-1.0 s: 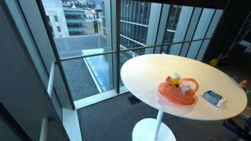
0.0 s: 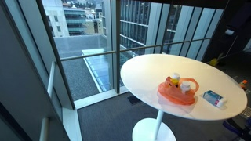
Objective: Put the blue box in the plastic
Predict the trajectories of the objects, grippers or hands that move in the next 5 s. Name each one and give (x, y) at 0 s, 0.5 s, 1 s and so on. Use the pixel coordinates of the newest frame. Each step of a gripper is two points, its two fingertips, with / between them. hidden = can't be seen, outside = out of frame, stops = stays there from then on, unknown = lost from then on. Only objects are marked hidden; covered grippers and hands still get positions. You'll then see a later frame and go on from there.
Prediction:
blue box: (215, 99) (215, 99) (215, 99) (215, 99) (215, 99) (215, 99) (214, 99) (214, 99) (213, 98) (212, 90) (209, 86)
gripper: (235, 36)/(224, 43) (226, 51)/(215, 55) (218, 66)/(208, 69) (217, 75)/(207, 77) (218, 76)/(207, 78) (222, 85)/(210, 87) (220, 91)/(208, 93) (218, 93)/(205, 95) (215, 95)/(206, 96) (212, 87)/(204, 89) (208, 82)/(200, 83)

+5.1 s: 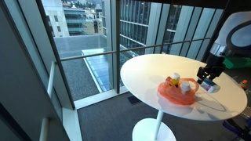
blue box: (209, 86) (209, 87) (204, 87) (197, 83) (192, 80) (182, 81) (178, 83) (176, 86) (173, 94) stops
orange plastic bag: (178, 92) (178, 92) (178, 92) (178, 92) (178, 92) (177, 92) (174, 90) (173, 88) stops
wide white bottle: (185, 89) (185, 89) (185, 89) (185, 89) (185, 89) (185, 89) (182, 88) (180, 87) stops
jar with yellow lid: (174, 85) (174, 85) (174, 85) (174, 85) (174, 85) (173, 85) (169, 83) (167, 81) stops
gripper: (208, 83)/(200, 83) (208, 84)/(200, 85) (202, 83)/(194, 85) (195, 79)/(188, 81) (190, 75)/(183, 78) (180, 76)/(174, 78) (174, 77)/(168, 80) (176, 78)/(170, 81) (180, 76)/(171, 80) (189, 76)/(179, 78) (204, 70)/(192, 71)

